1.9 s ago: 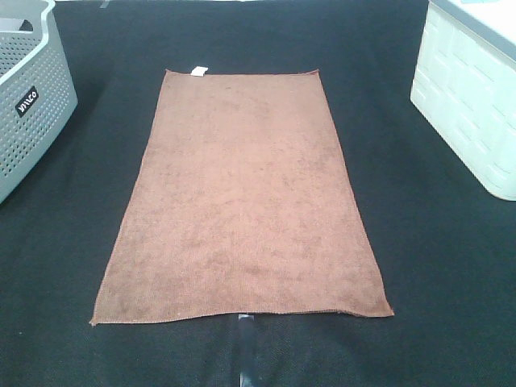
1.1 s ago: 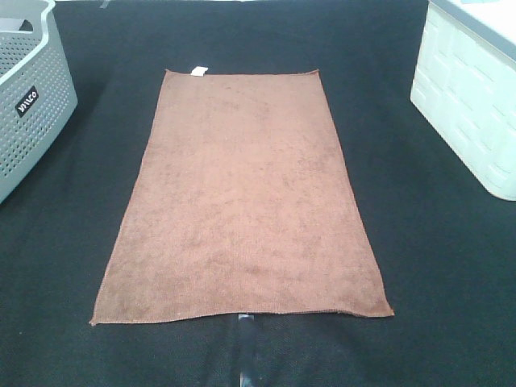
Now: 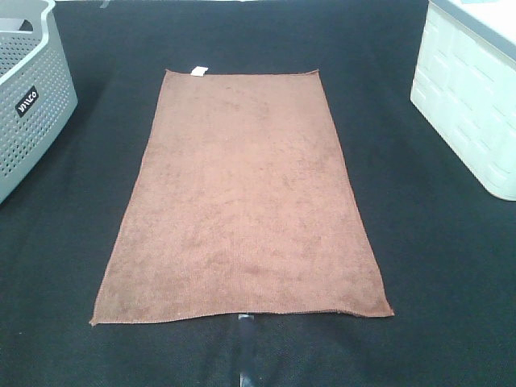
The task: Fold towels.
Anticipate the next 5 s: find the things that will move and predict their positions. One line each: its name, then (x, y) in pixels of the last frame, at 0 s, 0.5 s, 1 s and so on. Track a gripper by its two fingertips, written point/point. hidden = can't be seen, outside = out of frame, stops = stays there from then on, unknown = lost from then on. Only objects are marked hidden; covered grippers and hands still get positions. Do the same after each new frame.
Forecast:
left gripper: outside outside outside outside outside outside (38, 221)/(0, 256) (96, 246)/(48, 278) (130, 252)/(87, 281) (165, 248)/(125, 267) (159, 260)/(151, 265)
right gripper: outside outside outside outside outside outside (468, 252)/(513, 278) (423, 239)/(472, 260) (386, 232)/(428, 257) (354, 243)/(395, 264) (347, 255)/(355, 260)

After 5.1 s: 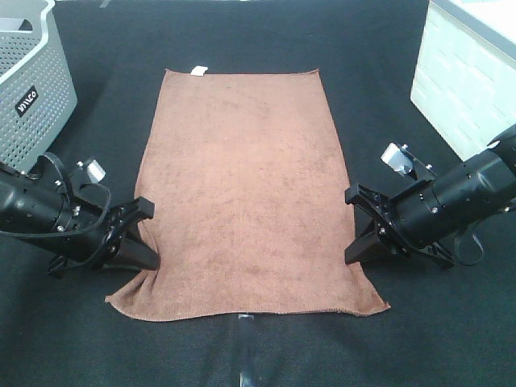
brown towel: (246, 202) (244, 207) (238, 254) (236, 265) (236, 192) (240, 164) (239, 156) stops
left gripper: (157, 262)/(155, 265) (135, 267)/(133, 272) (98, 314)/(93, 321) (78, 333)/(73, 340) (114, 192)/(110, 197) (154, 110)/(150, 113) (173, 95)/(163, 99) (180, 100)/(148, 105) (183, 107)/(132, 116) (166, 137)/(107, 152) (157, 163)/(96, 179)
right gripper: (346, 256)/(349, 260) (356, 254)/(360, 259) (380, 305)/(385, 312) (391, 304)/(396, 311) (362, 163)/(366, 168) (339, 110)/(343, 113) (326, 105)/(334, 108) (319, 109)/(345, 115) (315, 115)/(355, 125) (324, 140)/(365, 155) (326, 164)/(370, 179)

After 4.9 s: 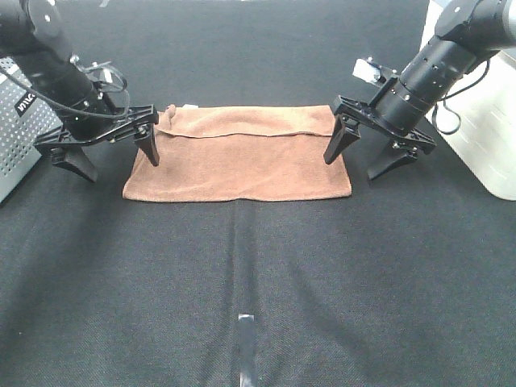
brown towel: (239, 155) (239, 155) (240, 155) (240, 158) (232, 191) (228, 180) (225, 161) (226, 164) (226, 164) (226, 164) (205, 165)
left gripper: (156, 164)/(94, 180) (163, 159)/(108, 175) (166, 174)/(129, 181) (146, 187)/(140, 189) (115, 222)/(111, 224) (122, 188)/(118, 190) (135, 143)/(131, 145) (151, 141)/(118, 152) (155, 152)/(107, 167) (153, 163)/(116, 169) (122, 158)/(110, 160)
right gripper: (327, 162)/(370, 177) (325, 172)/(365, 184) (324, 175)/(352, 176) (328, 179)/(333, 179) (343, 212)/(348, 212) (336, 184)/(341, 184) (326, 147)/(330, 147) (311, 145)/(341, 161) (310, 136)/(354, 155) (313, 133)/(358, 152) (313, 134)/(358, 153)

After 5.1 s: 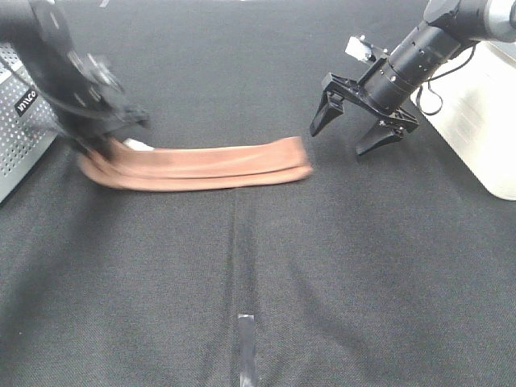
brown towel: (198, 165) (221, 160) (235, 163) (246, 162) stops
left gripper: (112, 156)/(106, 158) (200, 134)/(192, 136) (253, 144)/(233, 148) (266, 97)/(223, 123) (225, 56)/(180, 85) (184, 26)/(140, 53) (142, 34)/(112, 49) (99, 41)/(84, 45) outside outside outside
right gripper: (313, 134)/(358, 153) (315, 122)/(362, 143) (324, 121)/(375, 139) (304, 122)/(350, 147) (268, 122)/(306, 154) (249, 118)/(282, 155) (294, 102)/(338, 129) (339, 86)/(395, 103) outside outside outside

